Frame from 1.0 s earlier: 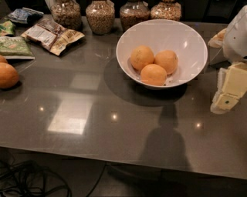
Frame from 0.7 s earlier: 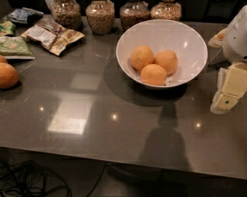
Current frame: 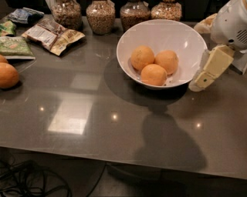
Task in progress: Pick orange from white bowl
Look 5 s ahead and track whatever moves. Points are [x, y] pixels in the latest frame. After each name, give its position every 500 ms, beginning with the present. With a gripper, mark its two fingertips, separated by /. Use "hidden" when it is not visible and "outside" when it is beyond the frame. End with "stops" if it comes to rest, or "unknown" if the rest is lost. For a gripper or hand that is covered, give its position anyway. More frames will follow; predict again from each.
robot gripper: [193, 88]/[195, 28] [172, 74]/[180, 23] [159, 68]/[173, 23] [152, 64]/[168, 21] [137, 57]/[153, 20] [133, 56]/[145, 31] [132, 61]/[145, 37] [133, 63]/[145, 39] [134, 65]/[146, 42] [134, 67]/[145, 45] [134, 71]/[145, 48]

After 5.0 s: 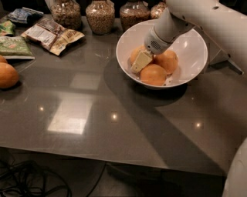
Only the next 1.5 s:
orange: [142, 58] [141, 58] [141, 51] [141, 45]
robot gripper: [134, 71]/[145, 48] [134, 68]/[144, 49] [133, 63]/[144, 42] [134, 57]/[144, 36]

